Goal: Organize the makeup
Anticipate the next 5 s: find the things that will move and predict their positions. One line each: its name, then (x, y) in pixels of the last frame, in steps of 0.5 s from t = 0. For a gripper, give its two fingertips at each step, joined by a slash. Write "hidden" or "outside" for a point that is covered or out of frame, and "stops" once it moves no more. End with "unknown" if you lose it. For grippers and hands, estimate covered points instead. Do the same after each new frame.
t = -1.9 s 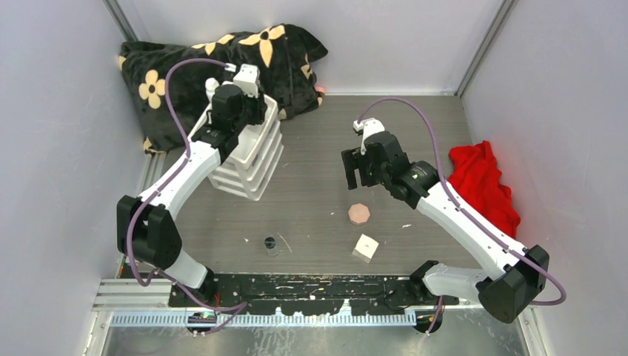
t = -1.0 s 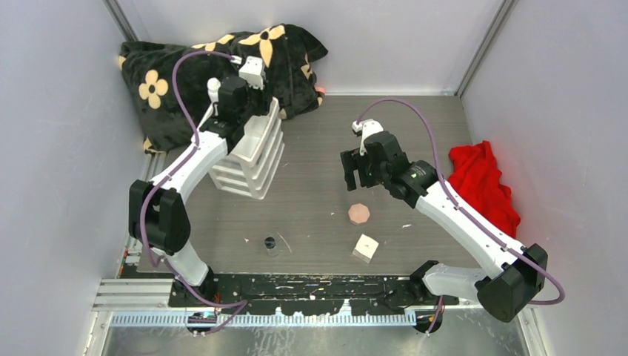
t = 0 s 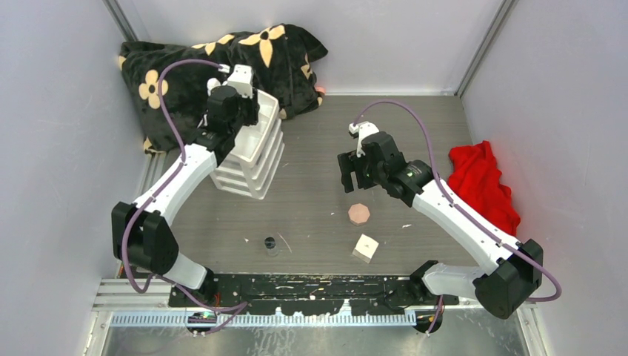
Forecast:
robot's left gripper: (245, 103)/(256, 105) (233, 106)/(243, 107) (236, 101)/(246, 101) (236, 99)/(247, 100) (235, 101)/(247, 102) (234, 102)/(249, 103) (227, 111)/(245, 112) (209, 112)/(229, 114) (203, 134)/(214, 135) (202, 149)/(212, 150) (196, 155)/(207, 155)
robot's right gripper: (344, 180)/(368, 172) (342, 182)/(366, 173) (341, 186)/(365, 177) (340, 187)/(364, 178) (340, 189)/(363, 180) (340, 190)/(363, 181) (339, 191)/(362, 182) (339, 188)/(361, 179) (310, 139)/(322, 133) (260, 151)/(270, 128) (261, 124)/(270, 103)

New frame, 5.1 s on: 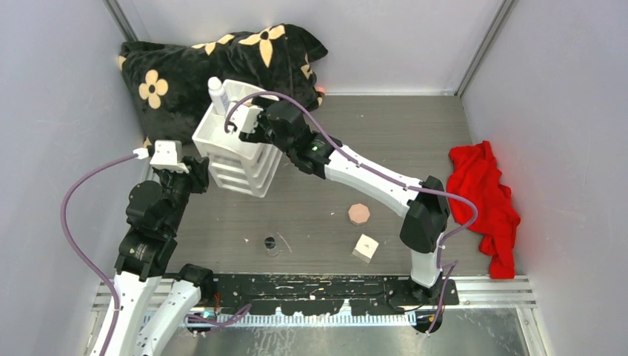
beige foundation bottle: hidden hidden (243, 108) hidden hidden hidden hidden hidden (251, 97) stops
robot's left gripper: (195, 155)/(207, 156) (197, 156)/(209, 156) (199, 155)/(211, 155) (201, 156)/(212, 156) (203, 156)/(215, 156) (204, 156)/(215, 156) (204, 156)/(216, 156) (204, 157)/(217, 157) (204, 157)/(217, 157) (206, 158)/(218, 158) (205, 158)/(223, 158)
robot's right gripper: (257, 122)/(265, 101) (247, 112)/(253, 91) (245, 122)/(250, 103) (240, 130)/(244, 109) (234, 135)/(237, 113) (231, 127)/(236, 104) (231, 118)/(233, 108) (235, 106)/(238, 99) (246, 89)/(254, 78) (247, 103)/(263, 83) (260, 133)/(278, 109)

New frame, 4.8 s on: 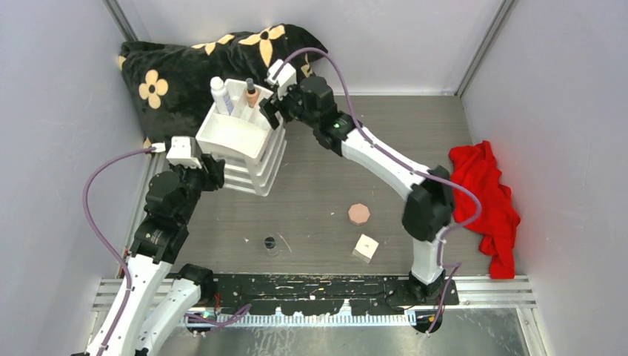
robot's left gripper: (205, 158)/(223, 159) (212, 144)/(232, 148) (236, 203)/(246, 205) (235, 179)/(247, 181) (211, 155)/(234, 156) (203, 163)/(233, 165) (204, 166)/(234, 168) (204, 171)/(234, 172) (200, 174)/(231, 176) (201, 178)/(232, 181) (204, 181)/(234, 184)
robot's right gripper: (259, 111)/(278, 90) (291, 183)/(308, 160) (303, 192)/(321, 170) (299, 194)/(316, 173) (270, 257)/(279, 228) (265, 252)/(275, 226) (267, 241)/(272, 229) (268, 233)/(273, 223) (243, 145)/(251, 133) (250, 126)/(258, 116) (254, 105)/(263, 96)

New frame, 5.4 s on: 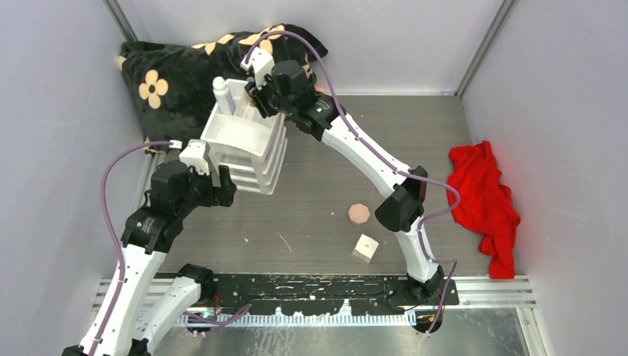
robot's left gripper: (205, 182)/(235, 185) (205, 183)/(235, 187) (206, 185)/(235, 188) (205, 186)/(236, 190) (206, 181)/(237, 185) (196, 150)/(230, 154) (180, 153)/(213, 150) (183, 160)/(214, 155) stops
robot's right gripper: (252, 102)/(261, 93) (251, 113)/(260, 104) (250, 127)/(270, 107) (254, 116)/(277, 94) (307, 145)/(335, 125) (340, 207)/(367, 196) (333, 205)/(359, 196) (344, 216)/(370, 212) (347, 223)/(373, 221) (351, 217)/(370, 216) (305, 124)/(327, 120)

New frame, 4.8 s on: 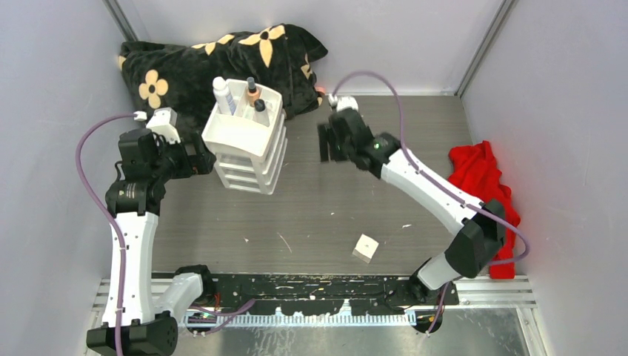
pink octagonal compact: hidden hidden (280, 135) (268, 137) (261, 138) stops
robot's left gripper: (183, 159)/(214, 156) (183, 161)/(214, 158) (184, 163)/(215, 159) (185, 162)/(216, 159) (187, 165)/(218, 162) (188, 166)/(218, 163) (188, 166)/(218, 163) (188, 166)/(218, 163) (187, 164)/(218, 161) (215, 162)/(237, 171) (260, 114)/(281, 124)
robot's right gripper: (323, 152)/(345, 149) (293, 136)/(314, 130) (270, 138)/(290, 128) (255, 143)/(273, 133) (251, 144)/(270, 133) (249, 142)/(267, 131) (248, 142)/(269, 128) (256, 141)/(280, 125) (297, 146)/(324, 130) (328, 158)/(356, 146) (344, 132)/(373, 127)

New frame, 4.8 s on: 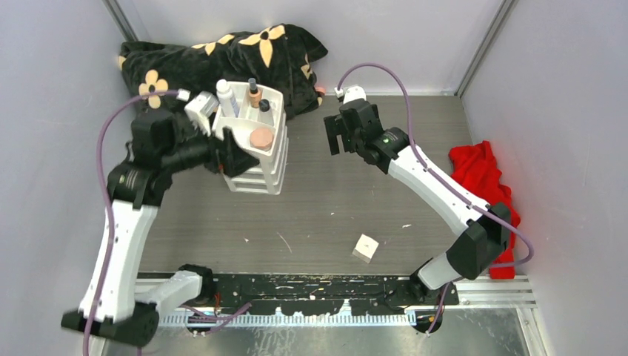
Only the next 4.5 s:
robot's left gripper: (239, 150)/(259, 159) (293, 100)/(315, 116) (313, 179)/(328, 202) (346, 212)/(361, 236) (349, 221)/(370, 242) (357, 235)/(379, 257) (357, 238)/(368, 248) (338, 221)/(349, 233) (267, 120)/(284, 127) (228, 131)/(245, 134)
robot's right gripper: (337, 141)/(366, 133) (368, 122)/(398, 122) (367, 127)/(395, 128) (367, 129)/(394, 130) (368, 133)/(395, 134) (369, 138)/(397, 139) (368, 138)/(396, 139) (367, 139)/(394, 140) (363, 142)/(390, 143) (363, 142)/(389, 143)

